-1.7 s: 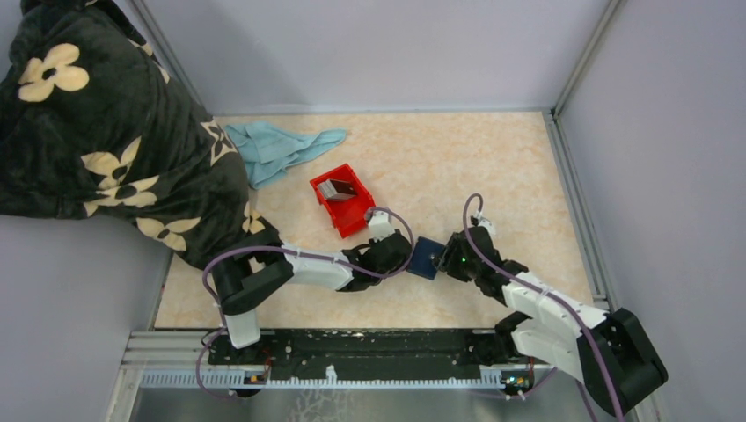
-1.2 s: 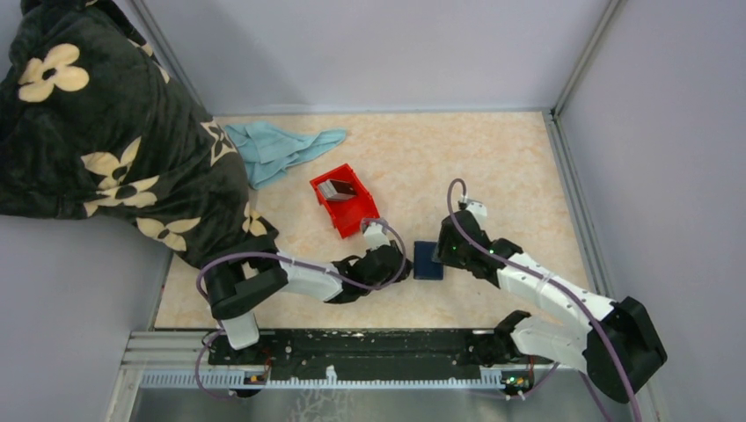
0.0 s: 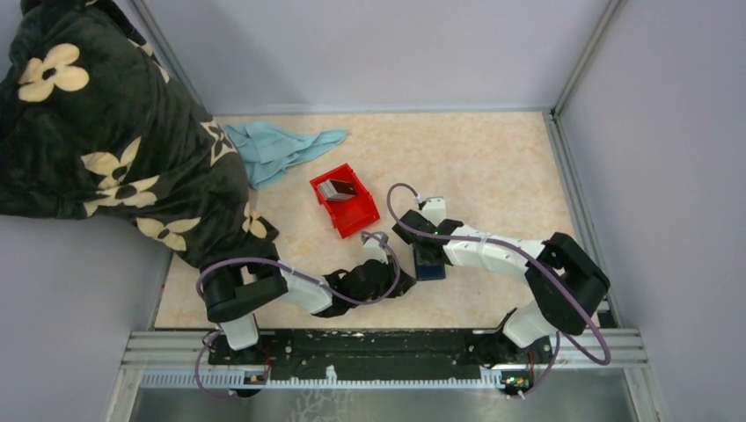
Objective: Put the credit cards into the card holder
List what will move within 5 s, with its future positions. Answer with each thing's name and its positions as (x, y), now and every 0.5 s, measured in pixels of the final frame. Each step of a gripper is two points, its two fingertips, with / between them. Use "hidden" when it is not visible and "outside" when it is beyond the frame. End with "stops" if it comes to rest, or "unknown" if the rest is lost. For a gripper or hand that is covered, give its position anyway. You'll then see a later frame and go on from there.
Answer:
robot's left gripper: (411, 280)/(415, 280) (410, 280)/(415, 280) (410, 280)/(415, 280) (410, 280)/(414, 280) (410, 280)/(414, 280) (410, 280)/(414, 280) (398, 272)/(400, 272) (408, 263)/(408, 263) stops

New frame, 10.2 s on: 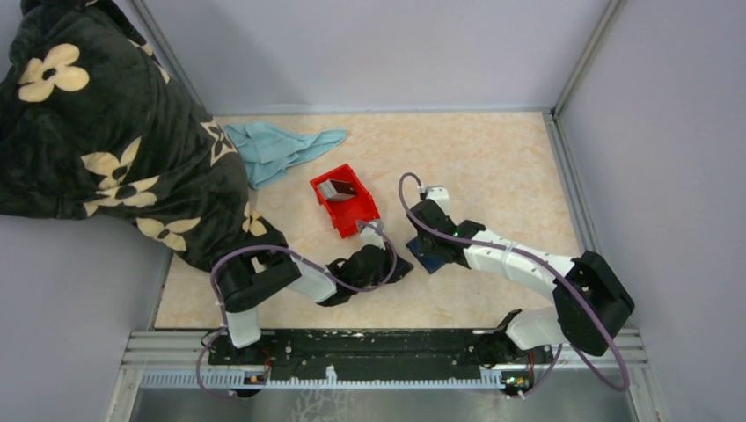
robot's left gripper: (412, 265)/(412, 265) (409, 268)/(409, 268) (409, 268)/(409, 268) (409, 268)/(409, 268) (411, 267)/(411, 267) (407, 269)/(407, 269) (404, 268)/(405, 268) (398, 263)/(407, 263) (392, 262)/(403, 261) stops
robot's right gripper: (425, 243)/(426, 243) (436, 245)/(436, 245) (432, 236)/(432, 236) (425, 227)/(425, 227) (423, 242)/(423, 242) (419, 203)/(419, 203) (427, 220)/(433, 222) (417, 235)/(429, 233) (421, 238)/(433, 235) stops

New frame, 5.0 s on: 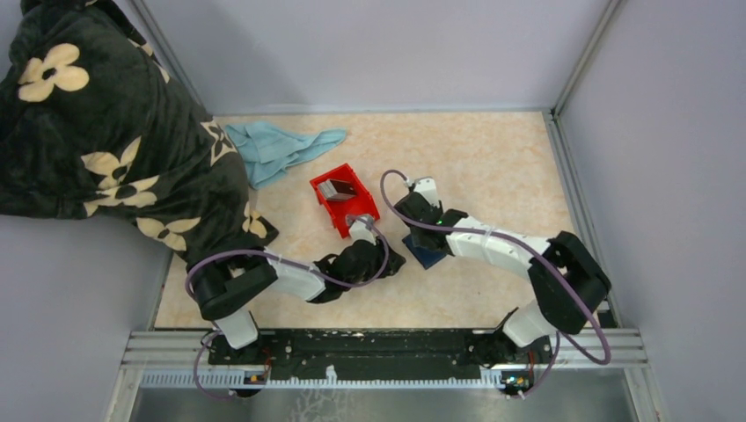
dark blue card holder: (424, 247) (424, 247) (422, 248) (420, 249) (417, 249) (414, 249) (410, 249) (407, 248) (405, 245) (404, 242) (403, 238)
robot's left gripper: (393, 259)/(404, 258) (396, 251)/(406, 248) (402, 248)/(408, 245) (404, 246)/(410, 243) (391, 245)/(397, 242) (381, 250)/(387, 246) (381, 249)/(388, 247) (380, 248)/(388, 246) (384, 249)/(391, 247) (386, 246)/(392, 245) (390, 241)/(394, 240)
robot's right gripper: (423, 233)/(435, 231) (442, 234)/(454, 237) (447, 233)/(451, 235) (447, 248)/(448, 248) (434, 253)/(436, 254) (420, 258)/(422, 259) (423, 253)/(432, 257) (418, 250)/(425, 255) (414, 246)/(421, 251) (412, 242)/(419, 248) (411, 235)/(419, 240)

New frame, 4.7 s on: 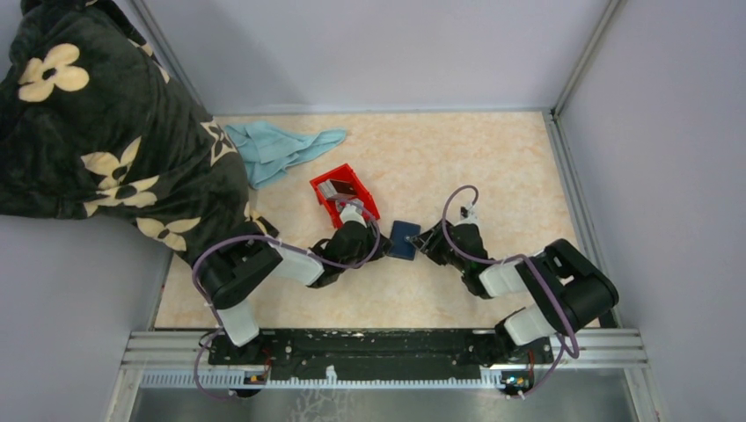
robot's right gripper: (411, 239)/(418, 244) (410, 231)/(418, 236) (407, 226)/(418, 230) (406, 222)/(416, 225) (407, 224)/(417, 227) (415, 231)/(431, 235) (415, 225)/(431, 230) (408, 221)/(423, 226) stops

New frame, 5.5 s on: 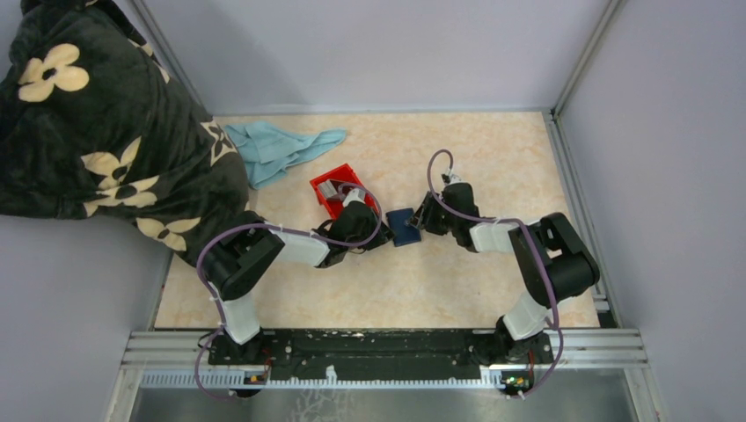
dark blue card holder: (403, 227) (403, 226) (403, 225) (400, 223) (398, 222) (397, 222) (397, 222) (395, 219) stops
robot's left gripper: (390, 237)/(393, 235) (390, 237)/(394, 235) (391, 236)/(394, 235) (388, 234)/(392, 232) (379, 228)/(383, 226) stops

